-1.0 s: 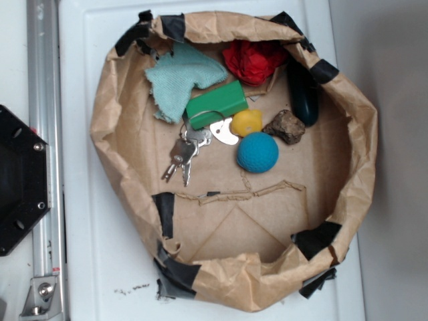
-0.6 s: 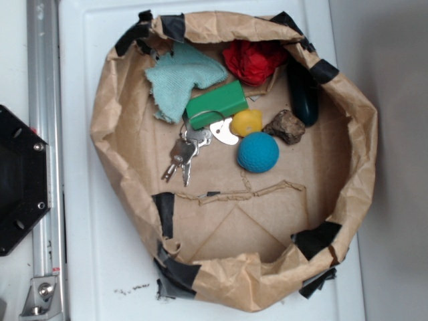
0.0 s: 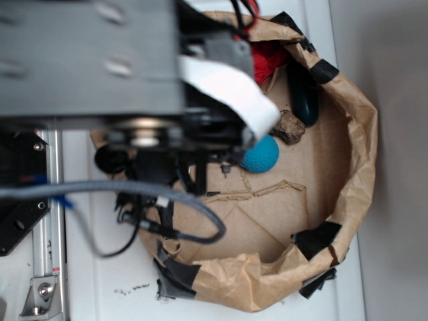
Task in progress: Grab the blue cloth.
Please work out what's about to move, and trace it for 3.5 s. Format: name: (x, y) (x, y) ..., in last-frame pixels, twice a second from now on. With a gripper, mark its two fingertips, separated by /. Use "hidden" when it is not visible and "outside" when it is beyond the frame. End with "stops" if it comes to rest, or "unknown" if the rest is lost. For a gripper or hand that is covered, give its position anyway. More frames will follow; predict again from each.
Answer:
black robot gripper: (144, 174)/(204, 150) (154, 149)/(210, 126) (161, 129)/(213, 106) (164, 117)/(212, 90) (166, 104)/(210, 75) (167, 96)/(205, 68) (175, 82)/(192, 69) (175, 82)/(191, 68)

